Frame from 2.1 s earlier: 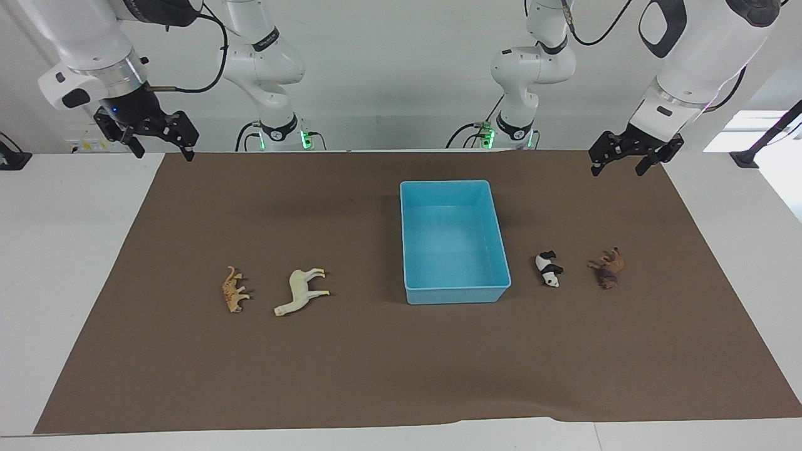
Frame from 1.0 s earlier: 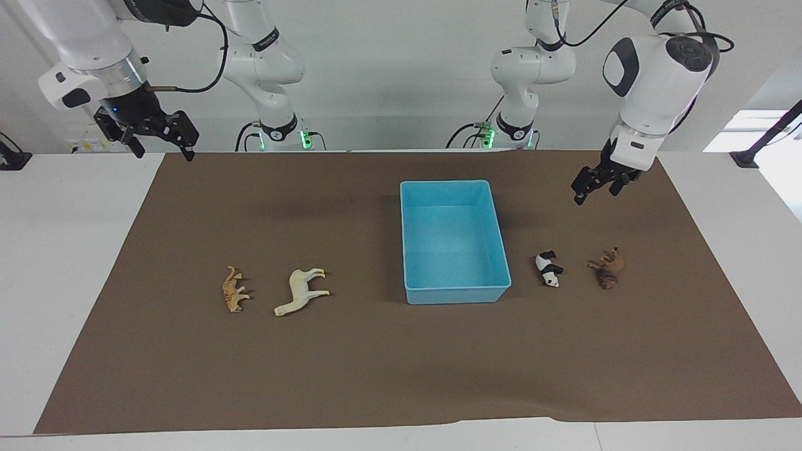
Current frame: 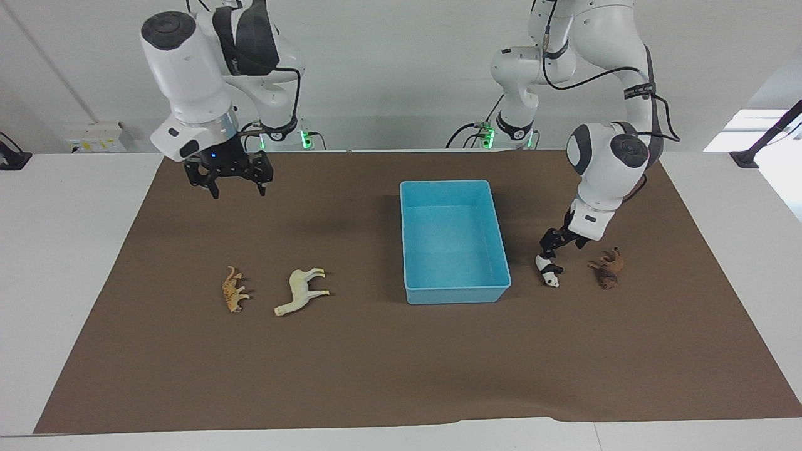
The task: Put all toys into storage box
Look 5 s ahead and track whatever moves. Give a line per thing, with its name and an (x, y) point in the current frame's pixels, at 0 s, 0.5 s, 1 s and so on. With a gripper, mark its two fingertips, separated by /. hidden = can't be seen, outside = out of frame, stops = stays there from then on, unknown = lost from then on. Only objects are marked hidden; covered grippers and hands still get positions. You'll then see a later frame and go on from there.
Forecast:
black and white toy panda: (549, 268) (549, 268) (549, 268) (550, 269) (553, 268) (526, 254) (484, 242) (452, 257) stops
cream toy llama: (301, 291) (301, 291) (301, 291) (301, 291) (301, 291) (302, 291) (302, 287) (311, 263) (399, 226) (455, 232) (449, 237)
robot's left gripper: (549, 255)/(578, 247) (531, 264)/(560, 255) (529, 267)/(556, 258) (534, 267)/(553, 261) (536, 266)/(552, 260) (541, 243)/(557, 234) (465, 237)/(481, 227) (502, 238)/(528, 219) (629, 240)/(659, 228) (637, 252)/(667, 242) (618, 251)/(648, 244)
robot's right gripper: (219, 197)/(261, 194) (259, 245)/(298, 240) (268, 263)/(305, 257) (282, 279)/(317, 272) (282, 284)/(317, 277) (285, 288)/(317, 282) (292, 286)/(310, 282) (278, 257)/(299, 253) (391, 217)/(411, 213) (436, 239)/(457, 234) (404, 237)/(441, 233)

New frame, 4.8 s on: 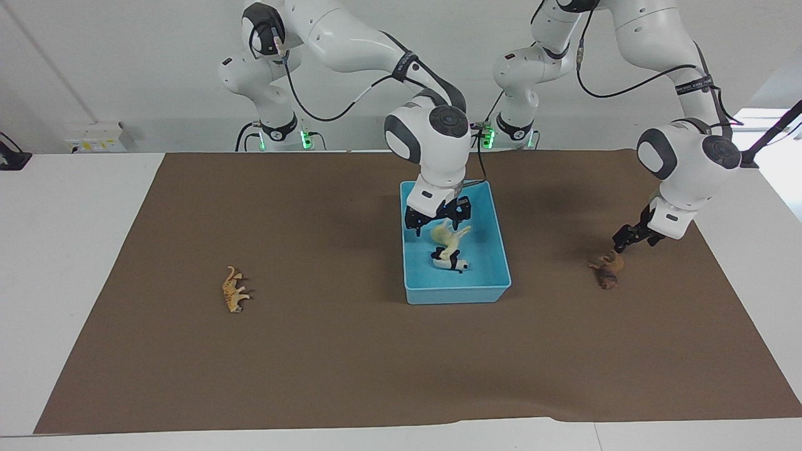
brown toy lion: (609, 268) (609, 268) (609, 268) (609, 268) (608, 267) (607, 267) (606, 267) (601, 266) (597, 264) (574, 257) (505, 251)
orange toy tiger: (233, 291) (233, 291) (233, 291) (233, 291) (233, 292) (230, 295) (231, 295) (236, 282) (238, 263) stops
robot's left gripper: (621, 250)/(651, 243) (611, 266)/(638, 256) (611, 269)/(638, 259) (605, 267)/(633, 259) (594, 267)/(623, 259) (594, 268)/(615, 262) (594, 266)/(614, 259) (588, 268)/(597, 263) (585, 271)/(593, 265) (566, 264)/(572, 256) (485, 257)/(491, 248)
robot's right gripper: (419, 235)/(453, 230) (313, 254)/(355, 249) (226, 285)/(266, 273) (207, 291)/(245, 279) (210, 300)/(247, 288) (208, 305)/(241, 294) (223, 304)/(236, 299) (232, 285)/(247, 280) (228, 266)/(243, 262) stops

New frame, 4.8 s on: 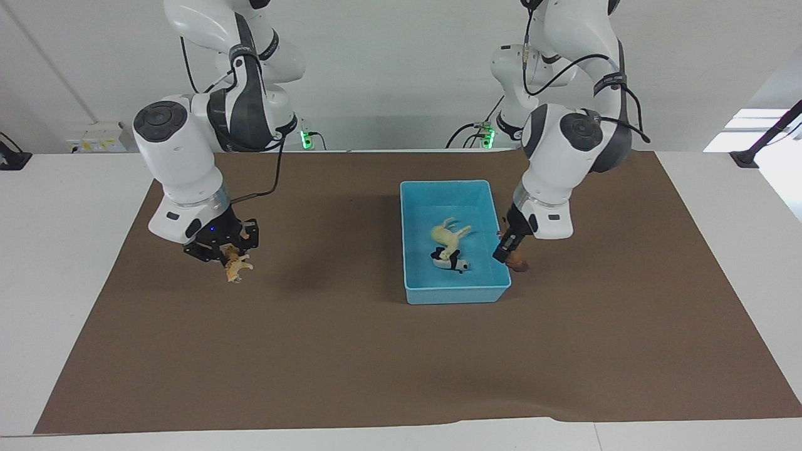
brown toy lion: (514, 253) (485, 246) (476, 263) stops
orange toy tiger: (236, 261) (234, 261) (255, 253) (393, 213) (448, 234) (466, 246) stops
robot's left gripper: (499, 260)/(505, 251) (473, 250)/(481, 240) (549, 205)/(565, 183) (625, 161)/(654, 148) (611, 166)/(647, 158) (598, 166)/(635, 160) (597, 172)/(637, 171) (602, 175)/(641, 173) (602, 175)/(642, 173) (605, 180)/(645, 178) (604, 183)/(644, 181)
robot's right gripper: (227, 265)/(242, 261) (226, 264)/(241, 259) (245, 256)/(261, 252) (391, 209)/(405, 206) (448, 240)/(459, 237) (433, 242)/(468, 237) (313, 229)/(358, 228) (174, 193)/(222, 193) (147, 159)/(193, 161) (132, 161)/(180, 162) (132, 161)/(179, 162)

